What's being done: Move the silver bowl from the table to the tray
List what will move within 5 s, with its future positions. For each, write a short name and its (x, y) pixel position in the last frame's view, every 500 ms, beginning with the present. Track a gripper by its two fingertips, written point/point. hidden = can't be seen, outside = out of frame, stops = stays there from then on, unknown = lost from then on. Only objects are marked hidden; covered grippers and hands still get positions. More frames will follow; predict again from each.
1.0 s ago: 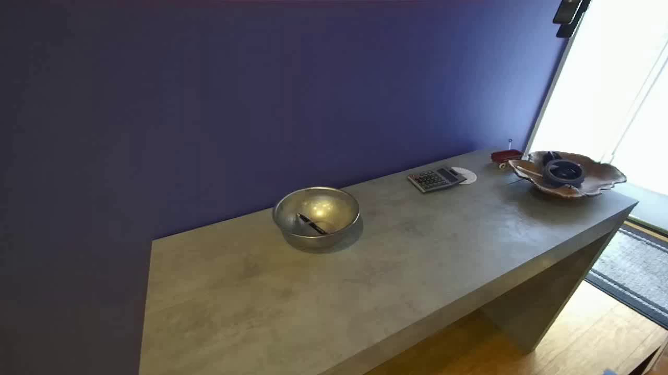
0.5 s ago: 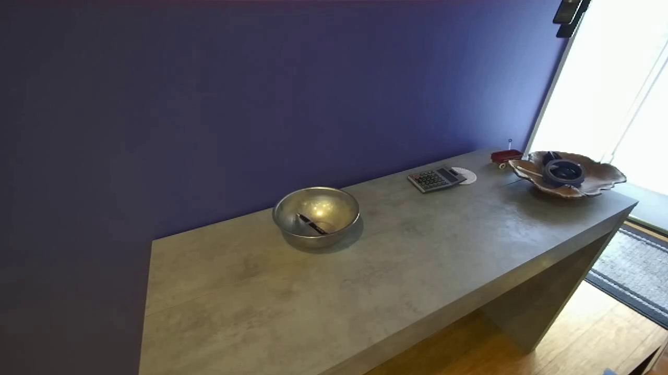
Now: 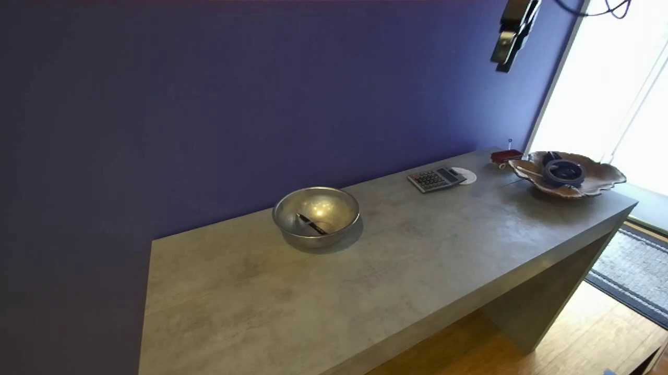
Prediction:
silver metal bowl: (316, 217) (316, 217) (316, 217) (316, 217) (316, 217) (317, 217) (319, 217) (320, 218) (349, 204) (366, 200) (399, 175)
dark pen: (312, 224) (312, 224) (312, 224) (312, 224) (312, 224) (313, 225) (316, 228) (318, 231) (340, 217) (358, 210) (389, 182)
gripper: (502, 72)/(497, 63) (441, 107)/(437, 103) (429, 145)/(410, 141) (406, 202)/(378, 197) (389, 209)/(360, 203) (366, 212)/(347, 208) (358, 213)/(355, 213) (357, 207)/(355, 206) (392, 193)/(390, 191) (408, 190)/(406, 188) (441, 176)/(439, 174)

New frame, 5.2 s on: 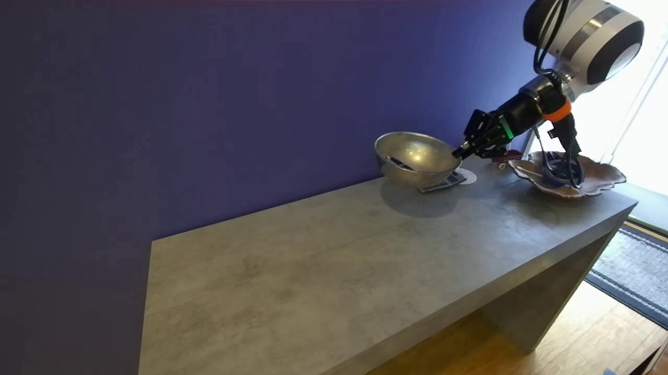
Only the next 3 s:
silver metal bowl: (417, 159) (472, 144) (492, 130) (498, 128) (511, 132) (541, 123) (547, 146)
dark pen: (405, 167) (458, 152) hidden hidden (501, 138) (529, 131) (535, 155)
gripper: (457, 161)/(455, 159) (508, 157)/(507, 154) (518, 141)/(517, 139) (523, 139)/(522, 136) (544, 138)/(542, 136) (577, 128)/(576, 126) (591, 148)/(590, 146)

